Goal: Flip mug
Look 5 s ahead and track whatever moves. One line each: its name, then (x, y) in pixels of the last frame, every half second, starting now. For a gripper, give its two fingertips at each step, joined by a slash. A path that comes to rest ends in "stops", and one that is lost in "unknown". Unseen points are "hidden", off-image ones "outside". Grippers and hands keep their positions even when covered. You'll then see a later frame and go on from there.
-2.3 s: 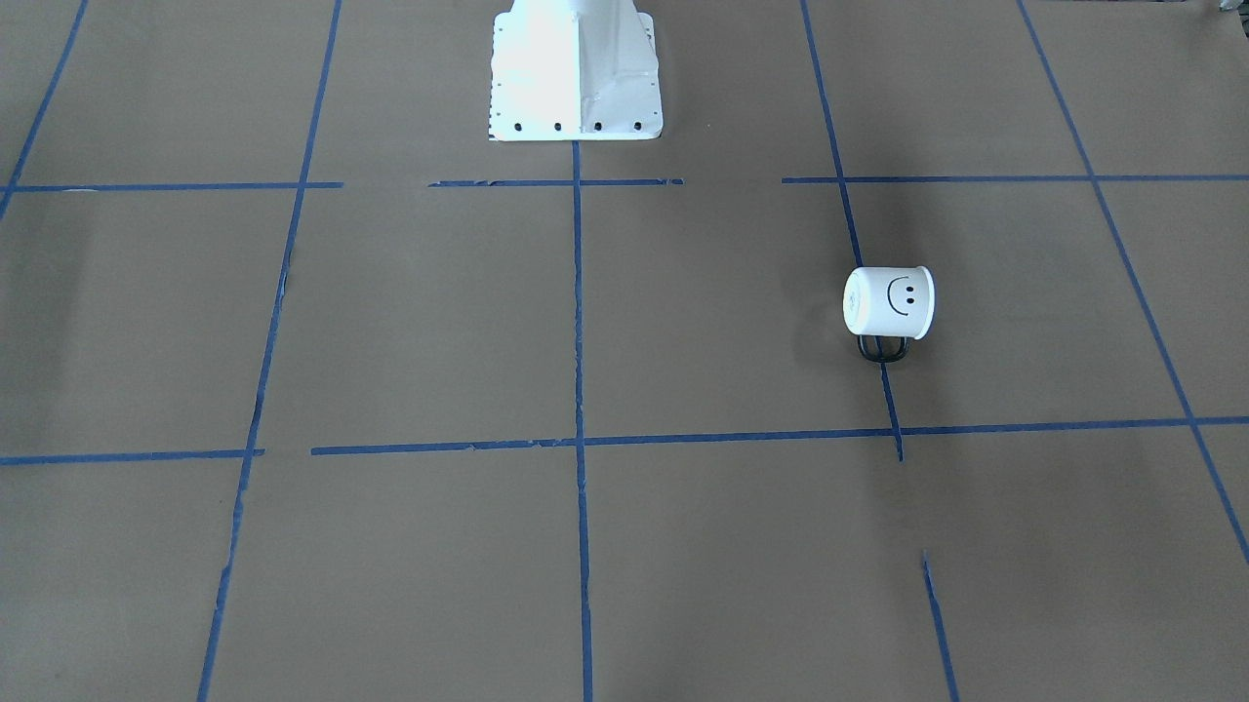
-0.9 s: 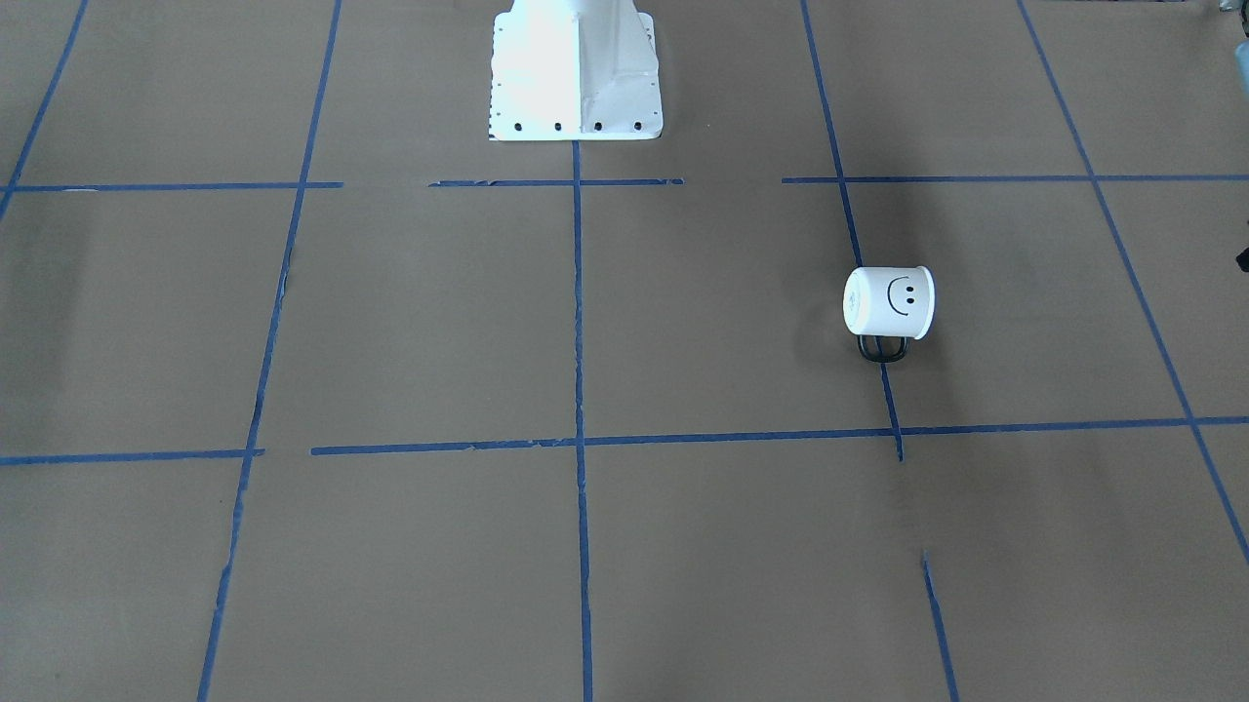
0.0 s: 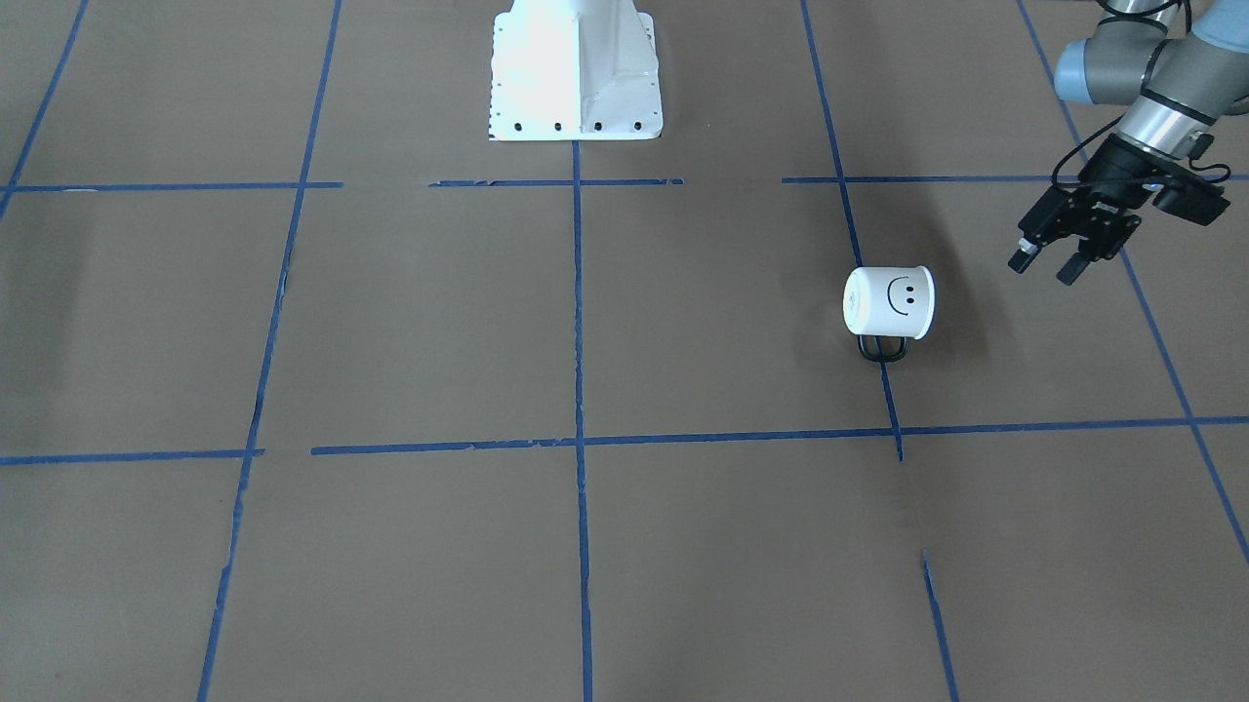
white smiley mug: (888, 306) (888, 306) (888, 306) (887, 306) (881, 305) (861, 307) (826, 315) (786, 322) (718, 326) (650, 331) (599, 331)
robot's left gripper: (1063, 284)/(1017, 272) (957, 310)/(927, 285) (918, 302)/(898, 273) (904, 304)/(886, 278) (884, 293)/(875, 267) (866, 288)/(865, 284) (843, 299)/(843, 297) (783, 310)/(781, 308) (697, 339)/(694, 340) (615, 334)/(611, 336) (569, 339)/(565, 340)

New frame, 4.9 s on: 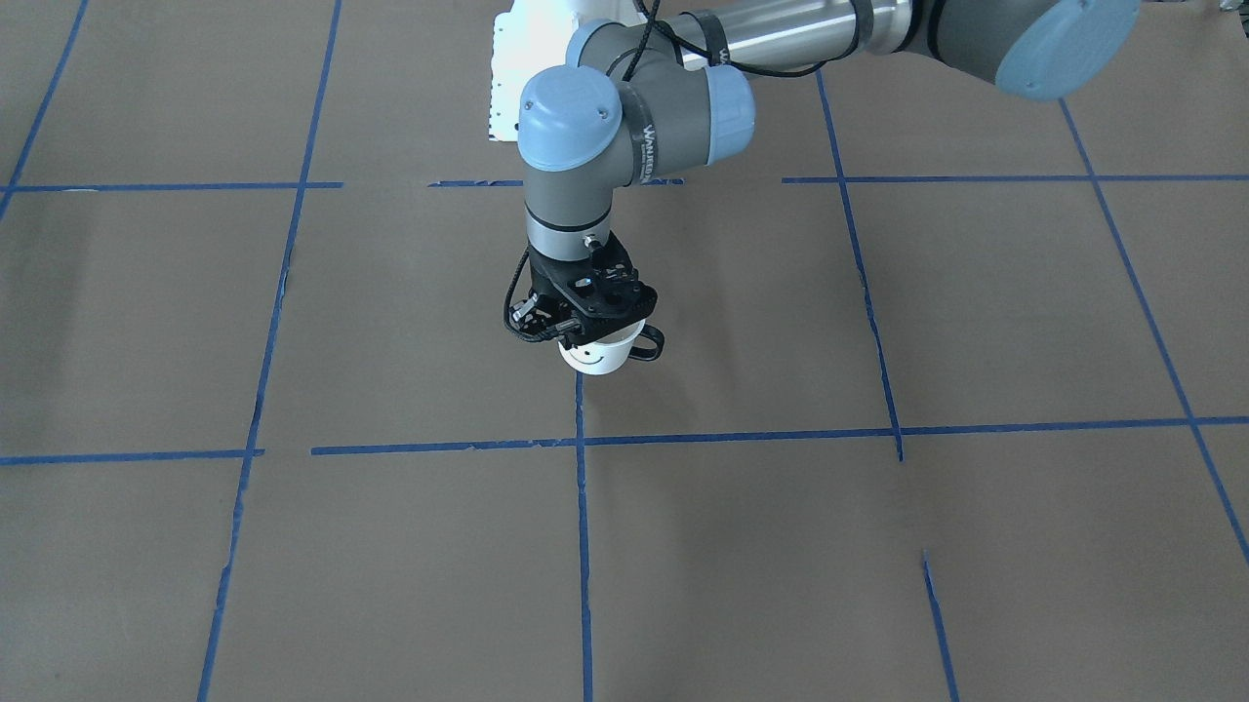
robot's left gripper: (574, 343)/(570, 345) (572, 329)/(557, 335) (610, 293)/(546, 313) (822, 300)/(742, 304) (1202, 324)/(1108, 311) outside outside stops

